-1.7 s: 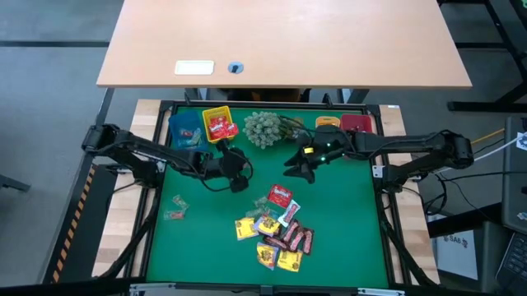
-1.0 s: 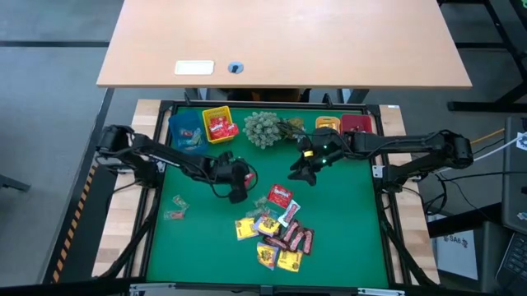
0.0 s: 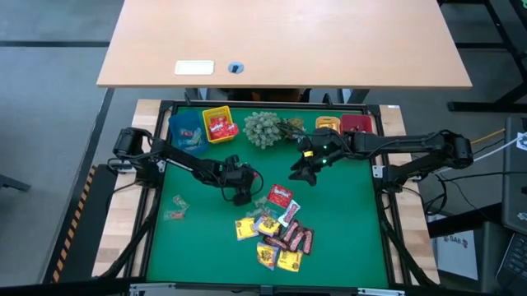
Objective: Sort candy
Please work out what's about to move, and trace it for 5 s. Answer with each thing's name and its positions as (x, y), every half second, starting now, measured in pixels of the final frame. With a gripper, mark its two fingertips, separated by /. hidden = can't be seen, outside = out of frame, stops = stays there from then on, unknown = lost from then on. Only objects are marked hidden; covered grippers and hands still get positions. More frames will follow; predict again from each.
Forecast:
red Skittles packet: (249, 175) (239, 149) (228, 129) (222, 130) stops
white-backed candy bar: (289, 213) (289, 213) (289, 213) (289, 213) (289, 213) (289, 213) (288, 213) (290, 207) (297, 189) (305, 172) hidden
robot's left gripper: (246, 181)/(246, 183) (243, 160)/(243, 160) (224, 125)/(224, 125) (219, 119)/(224, 122) (224, 122)/(230, 126) (228, 126)/(232, 130) stops
robot's right gripper: (289, 178)/(291, 170) (289, 180)/(291, 172) (288, 196)/(290, 187) (296, 211)/(296, 200) (299, 220)/(297, 208) (293, 213)/(291, 200) (295, 214)/(292, 202) (293, 213)/(291, 203) (294, 209)/(293, 204) (304, 184)/(304, 179) (338, 152)/(341, 147)

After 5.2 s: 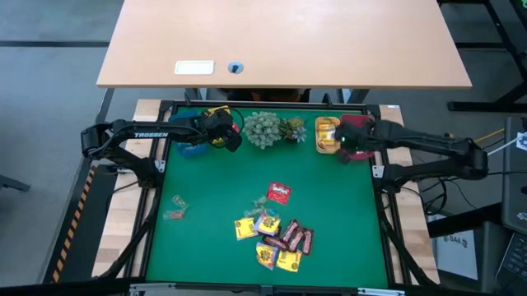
white-backed candy bar: hidden (348, 124) (348, 130) (349, 137) (350, 141) (350, 141) (350, 141) (350, 141) hidden hidden hidden
yellow candy packet: (246, 228) (246, 228) (246, 228) (246, 228) (246, 228) (246, 228) (246, 228) (248, 227) (257, 222) (261, 198) (250, 158)
yellow packet with purple edges: (268, 224) (268, 224) (268, 224) (268, 224) (268, 224) (268, 224) (268, 224) (269, 223) (275, 220) (279, 216) (279, 216)
robot's left gripper: (229, 125)/(233, 129) (229, 125)/(233, 129) (232, 127)/(237, 131) (251, 169)/(252, 174) (246, 200)/(246, 210) (248, 217)/(248, 227) (247, 219)/(247, 226) (250, 222)/(250, 223) (257, 219)/(257, 219) (273, 199)/(273, 199) (257, 153)/(257, 153)
robot's right gripper: (346, 142)/(349, 138) (355, 134)/(360, 132) (353, 135)/(363, 131) (349, 138)/(362, 132) (349, 139)/(362, 133) (349, 139)/(362, 133) (348, 139)/(362, 133) (347, 140)/(360, 134) (339, 148)/(351, 144) (333, 149)/(343, 146) (332, 149)/(343, 147)

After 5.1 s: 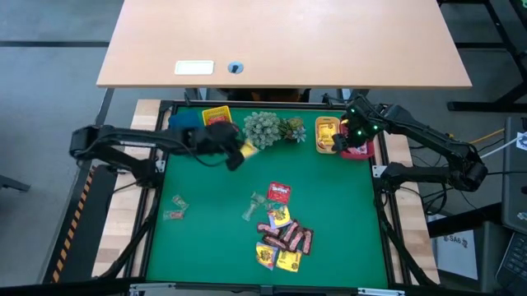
yellow candy packet: (248, 150) (242, 148) (257, 147) (300, 145) (327, 137) stops
robot's left gripper: (246, 145)/(246, 145) (228, 135)/(228, 135) (253, 143)/(253, 143) (291, 140)/(291, 140) (327, 127)/(327, 127) (328, 123)/(329, 124) (327, 120)/(330, 125) (310, 123)/(312, 130) (280, 163)/(280, 171) (275, 191)/(274, 200) (273, 201)/(272, 210)
robot's right gripper: (332, 150)/(342, 148) (327, 167)/(335, 161) (321, 173)/(327, 164) (321, 161)/(326, 152) (322, 154)/(326, 145) (322, 155)/(326, 145) (323, 157)/(328, 149) (324, 183)/(326, 171) (322, 226)/(321, 209) (324, 252)/(320, 234) (320, 260)/(310, 244)

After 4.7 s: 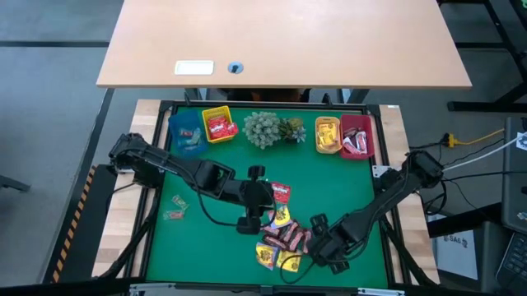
brown candy bar: (296, 239) (296, 238) (295, 237) (295, 237) hidden hidden hidden hidden hidden hidden (351, 132)
robot's left gripper: (273, 199)/(272, 207) (273, 201)/(272, 209) (273, 200)/(272, 209) (272, 200)/(271, 209) (272, 200)/(271, 209) (267, 203)/(266, 211) (264, 213)/(262, 221) (258, 222)/(256, 230) (211, 197)/(212, 204) (188, 192)/(191, 198) (176, 193)/(181, 198)
robot's right gripper: (324, 257)/(317, 240) (319, 259)/(309, 244) (313, 248)/(302, 235) (313, 247)/(304, 236) (312, 244)/(309, 239) (319, 241)/(316, 235) (333, 210)/(332, 204) (339, 151)/(342, 146) (350, 131)/(355, 129) (353, 129)/(357, 127) (351, 128)/(362, 126)

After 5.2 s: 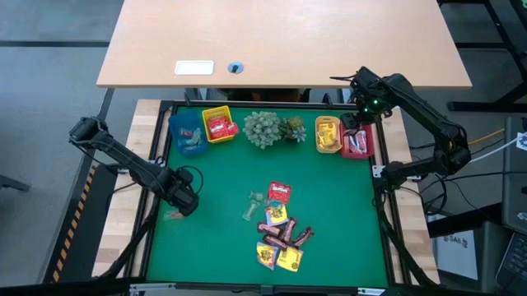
robot's left gripper: (175, 196)/(180, 200) (173, 204)/(179, 206) (181, 201)/(182, 208) (183, 200)/(182, 207) (182, 201)/(181, 208) (184, 202)/(182, 208) (186, 202)/(184, 207) (193, 208)/(193, 208) (220, 181)/(220, 181) (203, 134)/(203, 134) (191, 128)/(197, 131)

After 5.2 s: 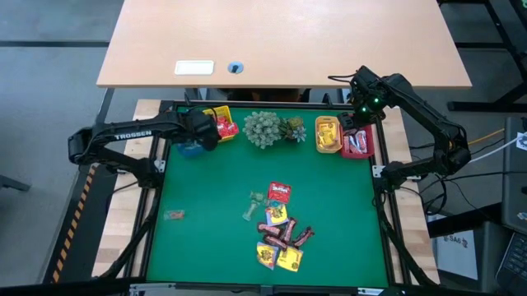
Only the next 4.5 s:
clear-wrapped hard candy: (257, 197) (257, 197) (257, 197) (257, 197) (259, 195) (265, 192) (277, 183) hidden hidden (183, 140)
robot's left gripper: (193, 131)/(201, 135) (234, 159)/(238, 166) (257, 193)/(256, 202) (256, 192)/(255, 201) (253, 190)/(252, 197) (263, 194)/(263, 195) (268, 178)/(268, 178) (217, 142)/(217, 142) (190, 128)/(190, 128) (185, 135)/(189, 137)
robot's right gripper: (343, 130)/(355, 128) (343, 130)/(355, 128) (343, 130)/(355, 128) (343, 130)/(355, 128) (343, 130)/(355, 128) (343, 130)/(354, 129) (335, 139)/(345, 137) (324, 174)/(330, 166) (322, 211)/(322, 198) (322, 228)/(323, 213)

